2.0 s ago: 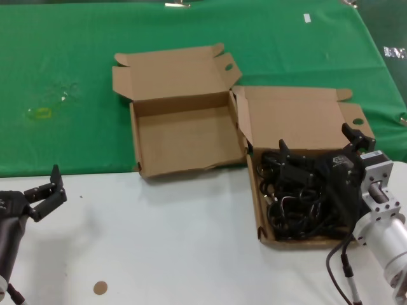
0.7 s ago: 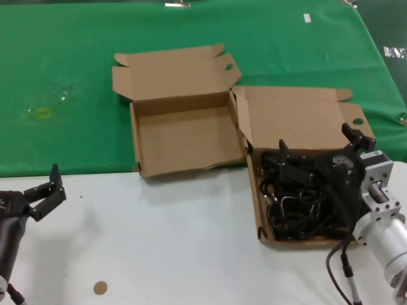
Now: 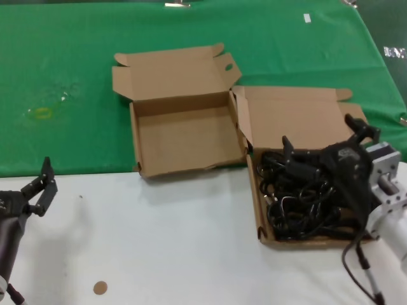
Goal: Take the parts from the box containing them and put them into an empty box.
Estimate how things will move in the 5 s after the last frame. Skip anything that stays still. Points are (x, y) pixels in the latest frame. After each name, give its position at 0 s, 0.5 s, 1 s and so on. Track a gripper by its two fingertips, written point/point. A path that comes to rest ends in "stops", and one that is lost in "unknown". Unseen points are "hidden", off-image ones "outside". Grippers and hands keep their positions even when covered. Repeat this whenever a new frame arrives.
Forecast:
bundled black power cord: (307, 202) (307, 202) (307, 202) (307, 202) (307, 202) (306, 202) (305, 201) (306, 193) (244, 142) (174, 118) (174, 117)
robot's left gripper: outside/(49, 161) (11, 160)/(37, 158) (20, 158)/(29, 158) stops
robot's right gripper: (288, 140)/(347, 118) (293, 160)/(327, 103) (330, 188)/(325, 119) (348, 207)/(326, 145) (339, 217)/(315, 160) (331, 212)/(312, 167) (322, 209)/(312, 187) (316, 191)/(311, 180) (256, 147)/(253, 138) (189, 124)/(186, 115) (184, 117)/(181, 109)

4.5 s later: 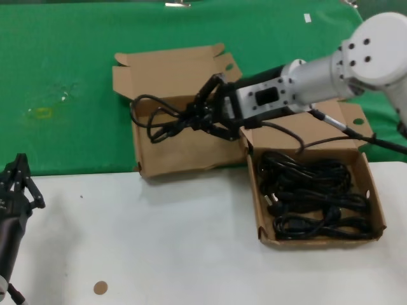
bundled black power cord: (174, 118) (174, 117) (177, 117) (185, 127) (178, 145) stops
robot's left gripper: (22, 158)/(27, 158) (22, 158)/(27, 158) (22, 158)/(27, 158) (22, 158)/(27, 158) (22, 158)/(27, 158) (21, 158)/(28, 158) (15, 159)/(33, 158) (3, 162)/(44, 160) outside/(54, 163) outside/(57, 165) outside/(58, 166)
robot's right gripper: (189, 124)/(186, 115) (184, 117)/(181, 109) (186, 117)/(182, 108) (191, 121)/(184, 105) (199, 122)/(185, 88) (204, 124)/(186, 72) (188, 134)/(185, 73) (185, 136)/(204, 77) (203, 136)/(241, 86) (239, 137)/(291, 104) (282, 144)/(342, 127)

